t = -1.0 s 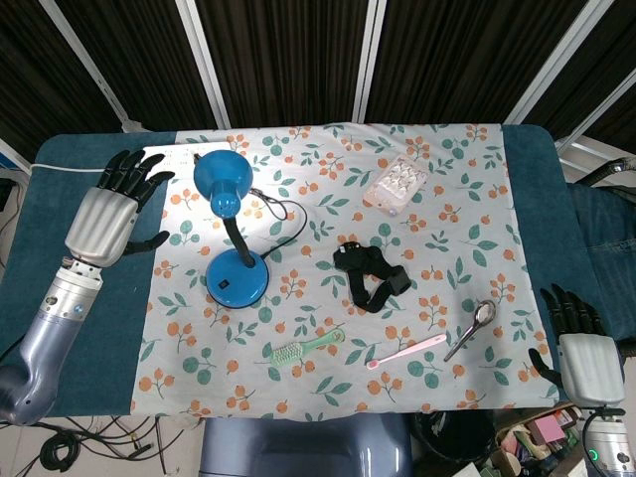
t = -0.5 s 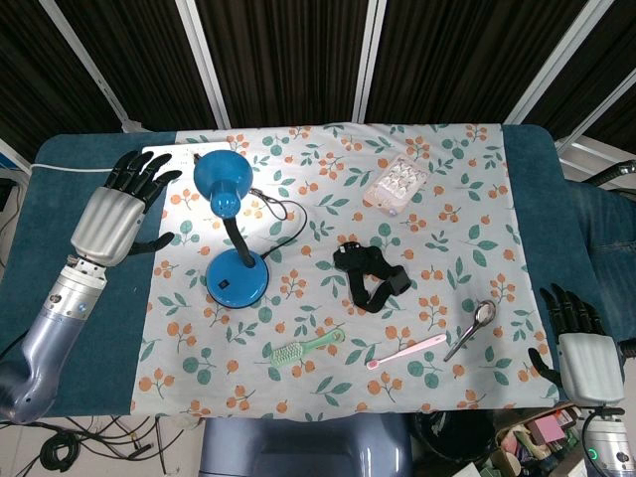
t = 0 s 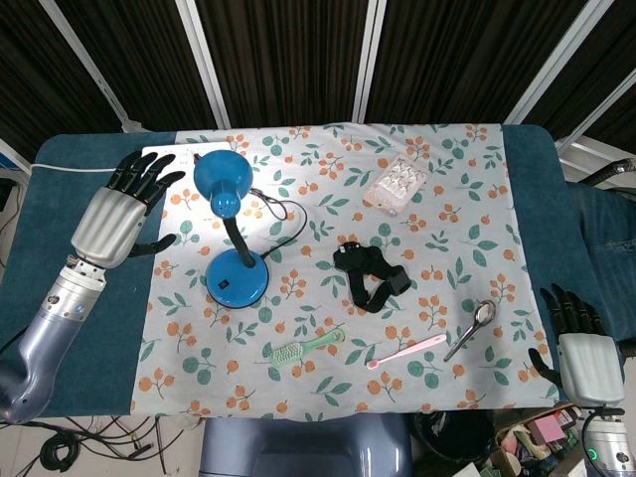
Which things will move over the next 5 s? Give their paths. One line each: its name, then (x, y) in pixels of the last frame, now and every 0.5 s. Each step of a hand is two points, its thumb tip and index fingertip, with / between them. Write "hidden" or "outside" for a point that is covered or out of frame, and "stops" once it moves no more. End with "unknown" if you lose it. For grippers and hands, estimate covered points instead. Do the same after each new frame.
left robot hand: (175, 236)/(184, 174) (178, 246)/(191, 183) (130, 298)/(145, 248) (157, 311)/(173, 272) (183, 312)/(200, 275) (198, 311)/(216, 279) (202, 312)/(220, 281) (205, 313)/(223, 283) (206, 314)/(224, 284) (207, 311)/(225, 282) (196, 301)/(214, 265)

